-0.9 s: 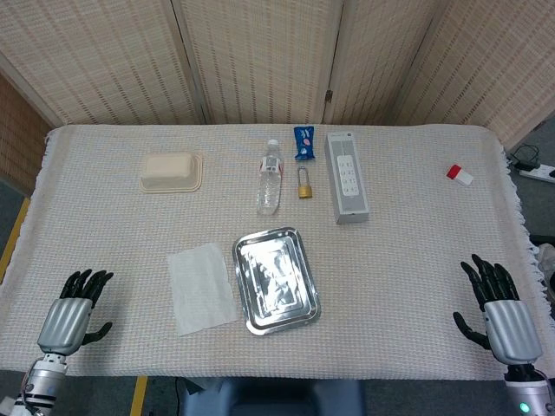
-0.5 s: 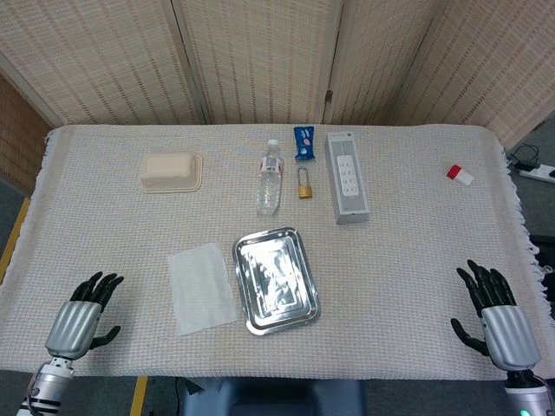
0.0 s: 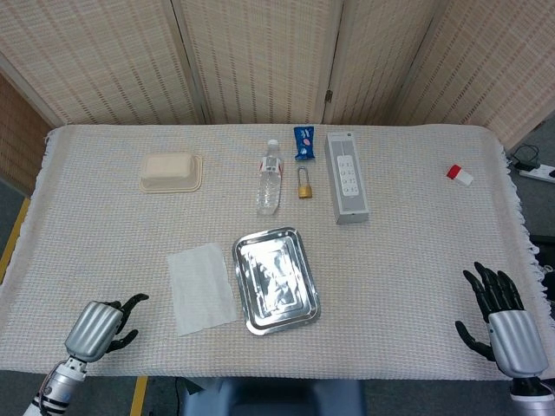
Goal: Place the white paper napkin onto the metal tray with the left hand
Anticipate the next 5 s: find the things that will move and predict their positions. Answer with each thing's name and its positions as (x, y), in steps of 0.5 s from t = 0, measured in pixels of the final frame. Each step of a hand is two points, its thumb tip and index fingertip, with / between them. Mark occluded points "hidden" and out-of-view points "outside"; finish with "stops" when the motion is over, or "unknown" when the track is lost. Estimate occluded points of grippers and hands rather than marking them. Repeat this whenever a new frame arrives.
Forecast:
white paper napkin: (201, 289) (201, 289) (201, 289) (201, 289) (201, 289) (202, 287) (199, 284) (199, 274) (230, 277) (264, 288) (265, 281)
left robot hand: (137, 331)/(148, 297) (157, 327)/(164, 308) (174, 321)/(179, 308) (176, 319)/(181, 306) (176, 319)/(182, 305) (180, 316)/(185, 304) (177, 310)/(182, 301) (177, 299)/(181, 291) (208, 301)/(212, 294) (251, 309)/(256, 305) (251, 299)/(255, 293)
right robot hand: (457, 322)/(464, 271) (463, 315)/(471, 265) (469, 310)/(480, 259) (470, 309)/(480, 257) (467, 308)/(478, 257) (469, 307)/(480, 257) (466, 308)/(477, 257) (462, 313)/(471, 262) (468, 318)/(480, 265) (474, 325)/(488, 270) (473, 327)/(486, 272)

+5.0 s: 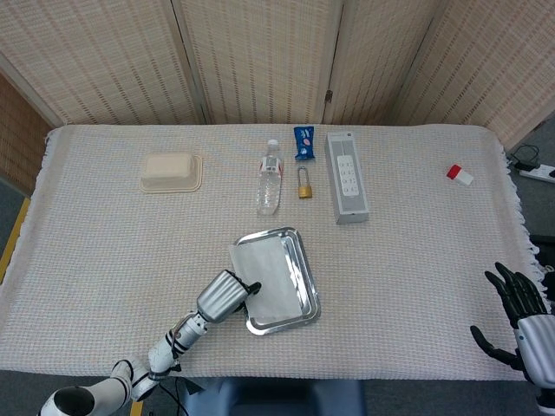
white paper napkin: (265, 281) (274, 281) (270, 282) (269, 282) (271, 281) (271, 281) (271, 281) (273, 281) stops
left robot hand: (251, 299)/(255, 293) (254, 303)/(269, 282) (252, 306)/(276, 278) (245, 298)/(271, 272) (236, 302)/(255, 284) (234, 306)/(249, 294) (236, 309)/(249, 298) (239, 311)/(251, 301) (242, 310)/(255, 301) (241, 307)/(257, 297) (231, 305)/(249, 290)

